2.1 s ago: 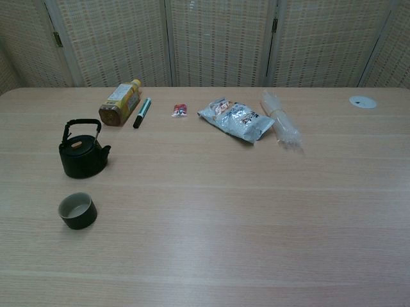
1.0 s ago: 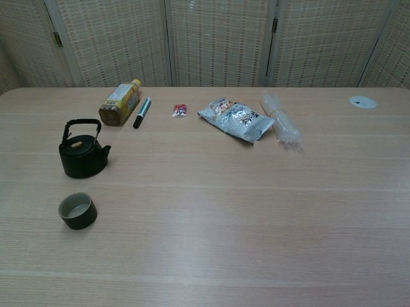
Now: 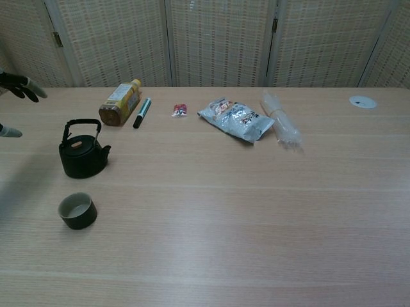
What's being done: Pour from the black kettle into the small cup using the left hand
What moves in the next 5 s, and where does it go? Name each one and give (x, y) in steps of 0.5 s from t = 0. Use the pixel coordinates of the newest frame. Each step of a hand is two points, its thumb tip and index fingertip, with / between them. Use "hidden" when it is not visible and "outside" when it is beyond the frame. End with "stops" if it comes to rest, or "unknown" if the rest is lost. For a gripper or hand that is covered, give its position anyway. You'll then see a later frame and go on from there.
black kettle: (84, 153) (84, 153) (84, 153) (84, 153) (85, 154) (83, 158) (83, 158) (84, 156) (88, 150) (95, 142) (95, 142)
robot hand: (21, 134)/(46, 97) (55, 138)/(70, 110) (77, 134)/(81, 116) (90, 140)/(93, 124) (98, 132)/(102, 118) (86, 132)/(98, 109) (64, 158)/(98, 114) (61, 164)/(99, 118) (64, 158)/(99, 116) (66, 150)/(97, 110) (55, 161)/(84, 127)

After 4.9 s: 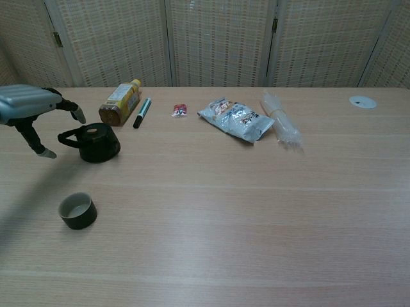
black kettle: (95, 142) (95, 142) (95, 142) (95, 142) (94, 143) (93, 145) (93, 147) (91, 149) (88, 153) (88, 147) (79, 141)
robot hand: (56, 157)/(84, 123) (55, 169)/(84, 137) (58, 171)/(84, 140) (59, 175)/(84, 146) (60, 181)/(83, 154) (62, 185)/(79, 164) (65, 182)/(66, 163) (75, 168)/(60, 145) (80, 156)/(61, 130) (83, 147)/(58, 120) (84, 132)/(49, 109)

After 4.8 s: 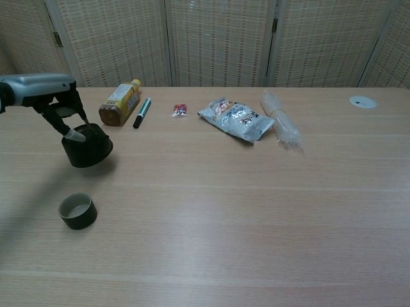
black kettle: (85, 142) (69, 139) (38, 139) (36, 145) (32, 149) (30, 156) (33, 163) (37, 168) (38, 171) (36, 170) (31, 167)
robot hand: (85, 139)/(54, 113) (82, 120)/(42, 104) (61, 113)/(13, 98) (57, 118)/(8, 106) (49, 125)/(3, 112) (47, 134)/(1, 119) (51, 141)/(3, 127) (57, 149)/(8, 136) (61, 154)/(12, 142) (62, 160)/(13, 148) (60, 161)/(12, 151)

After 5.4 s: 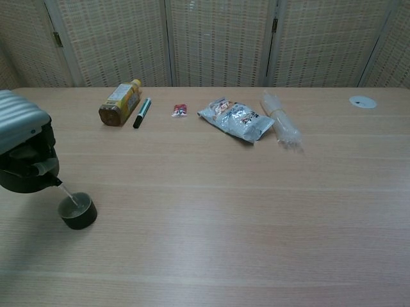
black kettle: (28, 164) (26, 162) (26, 163) (29, 165) (39, 163) (58, 155) (82, 145) (95, 146) (93, 150) (91, 154) (94, 154)
robot hand: (58, 161)/(12, 153) (56, 161)/(11, 153) (56, 161)/(11, 153) (59, 161)/(12, 153) (64, 152)/(16, 145) (76, 135)/(29, 128) (99, 114)/(54, 111) (113, 106)/(67, 112) (114, 118)/(74, 120) (115, 128)/(85, 127) (114, 127)/(104, 121)

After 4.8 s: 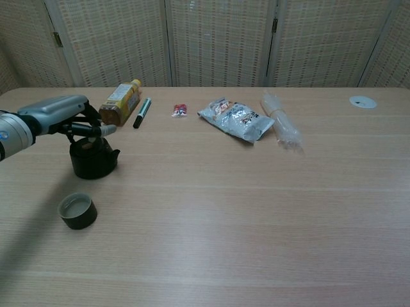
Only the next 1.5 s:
robot hand: (116, 128)/(102, 124) (110, 126)/(107, 116) (67, 119)/(75, 100) outside

